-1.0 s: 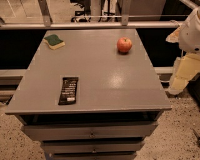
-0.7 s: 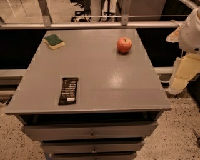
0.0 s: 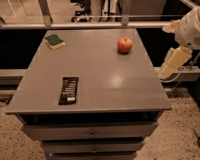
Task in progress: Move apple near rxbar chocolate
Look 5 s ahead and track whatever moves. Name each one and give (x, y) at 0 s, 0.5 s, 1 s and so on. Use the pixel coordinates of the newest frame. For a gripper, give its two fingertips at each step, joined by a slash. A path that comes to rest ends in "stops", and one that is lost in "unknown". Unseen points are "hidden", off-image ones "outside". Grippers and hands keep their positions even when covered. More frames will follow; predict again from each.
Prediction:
red apple: (124, 45) (124, 45) (124, 45) (124, 45) (124, 45) (124, 45) (123, 45) (123, 45) (121, 44) (120, 51) (119, 56)
robot gripper with yellow fingers: (161, 77)/(163, 29) (149, 68)/(156, 27) (138, 59)/(149, 25) (130, 56)/(143, 27) (124, 54)/(138, 29) (120, 54)/(134, 32) (119, 53)/(129, 35) (118, 51)/(124, 39) (116, 50)/(122, 38) (118, 59)/(118, 45) (118, 64)/(116, 48)

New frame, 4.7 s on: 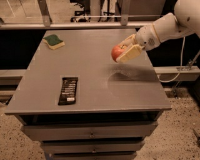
red apple: (120, 54) (119, 57) (115, 59) (110, 60) (105, 65) (101, 69) (96, 71) (91, 73) (87, 75) (85, 76) (86, 76)
robot gripper with yellow fingers: (118, 61)/(117, 47) (117, 65)/(116, 49) (114, 68)/(112, 51) (107, 70)/(107, 52) (102, 75)/(102, 56) (98, 80)/(98, 60) (93, 82)/(93, 62) (88, 84)/(88, 64) (84, 87)/(85, 64) (85, 88)/(87, 62) (96, 88)/(99, 56)

